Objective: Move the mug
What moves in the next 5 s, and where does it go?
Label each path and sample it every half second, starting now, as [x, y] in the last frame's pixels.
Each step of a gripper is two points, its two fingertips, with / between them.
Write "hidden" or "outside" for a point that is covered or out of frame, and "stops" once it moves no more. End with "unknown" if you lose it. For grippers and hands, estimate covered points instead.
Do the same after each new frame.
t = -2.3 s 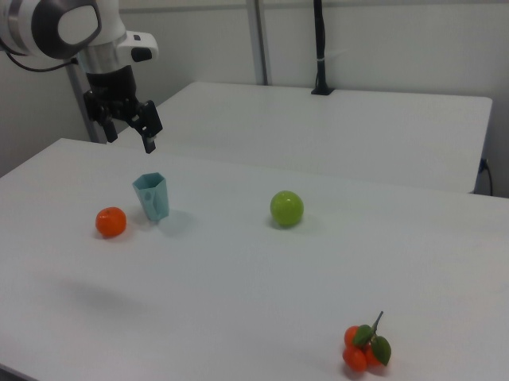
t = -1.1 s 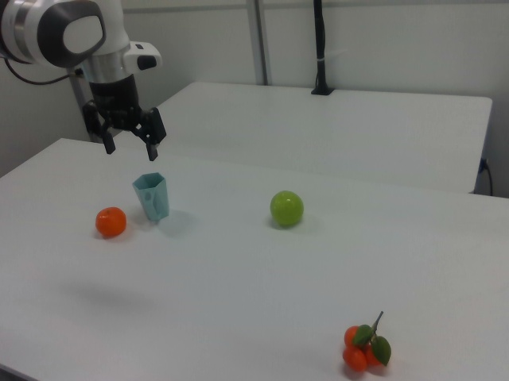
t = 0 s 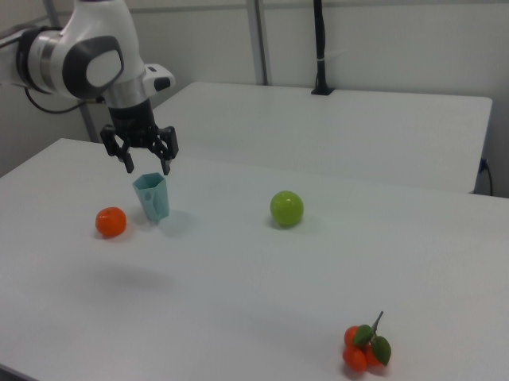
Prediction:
teal mug: [152, 196] [152, 196] [152, 196] [152, 196] [152, 196] [152, 196] [152, 196] [152, 196] [153, 192] [152, 175] [150, 159]
gripper: [167, 173]/[134, 171] [162, 185]/[131, 184] [159, 194]/[131, 194] [160, 199]/[135, 199] [161, 204]/[136, 205] [165, 209]/[141, 210] [165, 210]/[147, 211] [163, 211]/[148, 212] [157, 211]/[149, 211] [157, 206]/[149, 207] [155, 185]/[147, 185]

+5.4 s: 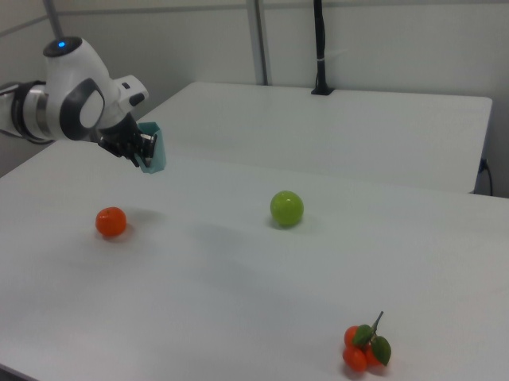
teal mug: [149, 147] [155, 164] [160, 180] [171, 227] [182, 251] [193, 262] [194, 268] stops
gripper: [149, 164]/[140, 164] [145, 159]/[135, 159] [155, 188]/[145, 187] [164, 241]/[154, 239] [184, 274]/[174, 272] [193, 284]/[183, 282] [192, 294]/[176, 290] [196, 298]/[161, 286] [181, 225]/[147, 211] [141, 157]/[112, 142] [145, 146]/[116, 132]

